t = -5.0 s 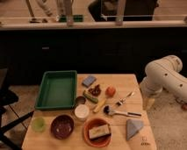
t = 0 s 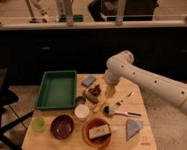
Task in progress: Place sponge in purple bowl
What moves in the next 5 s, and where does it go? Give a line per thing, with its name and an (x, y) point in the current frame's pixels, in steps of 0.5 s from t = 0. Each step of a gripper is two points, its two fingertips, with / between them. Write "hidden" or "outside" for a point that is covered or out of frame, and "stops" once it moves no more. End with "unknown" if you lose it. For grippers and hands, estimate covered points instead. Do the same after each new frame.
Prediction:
robot's right gripper: (108, 97)/(102, 79) (104, 95)/(99, 78) (100, 94)/(96, 77) (96, 94)/(91, 77) (94, 93)/(88, 77) (90, 94)/(84, 78) (89, 95)/(84, 80) (90, 97)/(84, 82) (90, 97)/(84, 83) (94, 93)/(87, 79) (97, 90)/(89, 77)

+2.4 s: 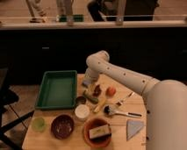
robot's right gripper: (90, 94)/(84, 78) (89, 95)/(84, 80) (90, 97)/(84, 82) (90, 98)/(85, 83) (93, 94)/(87, 80) (97, 91)/(89, 77) (98, 88)/(90, 74) (100, 85)/(92, 71) (103, 82)/(97, 68) (101, 84)/(94, 71) (99, 87)/(92, 74)

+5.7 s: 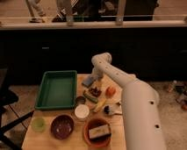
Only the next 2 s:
robot's right gripper: (98, 89)/(92, 76) (98, 86)/(91, 73) (97, 82)/(91, 70) (98, 80)/(90, 67) (96, 78)/(89, 66)

